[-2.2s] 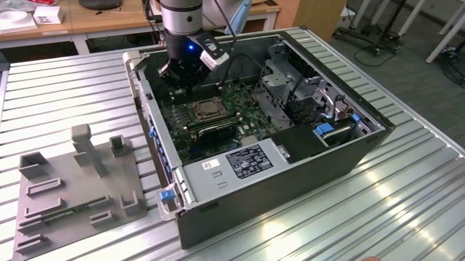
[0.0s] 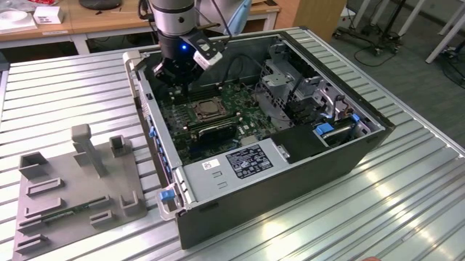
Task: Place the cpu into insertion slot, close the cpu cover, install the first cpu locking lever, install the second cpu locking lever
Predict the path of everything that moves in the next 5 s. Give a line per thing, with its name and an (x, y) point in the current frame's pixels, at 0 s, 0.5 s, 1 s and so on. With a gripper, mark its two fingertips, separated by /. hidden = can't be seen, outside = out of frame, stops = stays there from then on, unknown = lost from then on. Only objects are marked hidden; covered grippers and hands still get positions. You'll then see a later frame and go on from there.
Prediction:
metal cpu locking lever: (187, 93) (187, 93) (187, 93) (187, 93) (187, 93) (187, 93) (188, 93) (189, 92) (192, 91) (198, 92) (202, 94)
gripper: (186, 96)/(186, 96) (184, 94)/(184, 94) (182, 93)/(182, 93) (180, 91)/(180, 91) (179, 88)/(179, 88) (179, 87)/(178, 87) (180, 88)/(180, 88) (183, 88)/(183, 88) (187, 87)/(187, 88) (191, 87)/(191, 87) (193, 87)/(193, 87)

